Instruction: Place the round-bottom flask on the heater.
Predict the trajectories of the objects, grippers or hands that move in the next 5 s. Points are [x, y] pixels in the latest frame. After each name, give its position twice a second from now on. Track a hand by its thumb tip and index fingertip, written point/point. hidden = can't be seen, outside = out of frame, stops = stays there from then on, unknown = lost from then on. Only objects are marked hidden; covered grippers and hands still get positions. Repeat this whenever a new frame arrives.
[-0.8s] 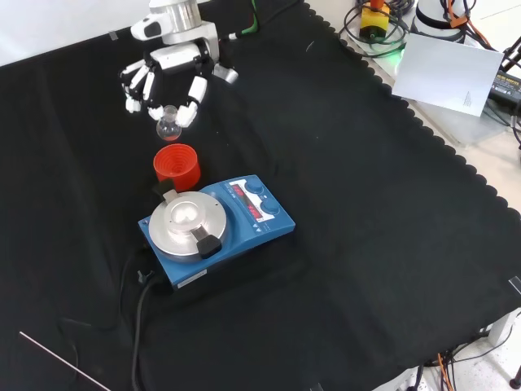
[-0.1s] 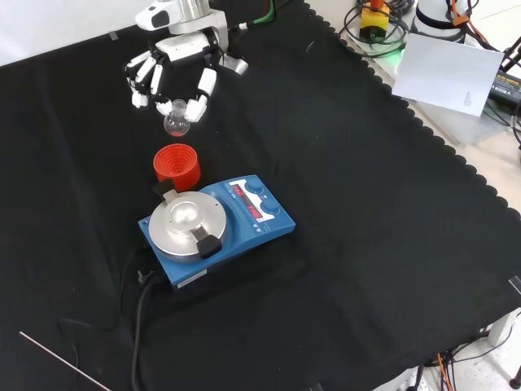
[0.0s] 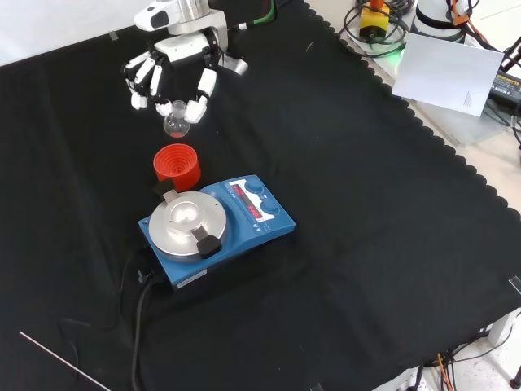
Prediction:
round-bottom glass flask: [177, 121] [178, 130] [179, 143] [177, 154] [176, 169] [183, 197] [184, 205] stops
five-fingered robot hand: [190, 118]/[167, 112] [192, 128]/[168, 123] [194, 139]/[168, 135] [191, 150]/[165, 147] [190, 163]/[164, 161] [197, 188]/[171, 190] [199, 197]/[173, 198] [195, 200]/[169, 200] [193, 200]/[167, 200] [193, 200]/[166, 200] [198, 190]/[138, 195]

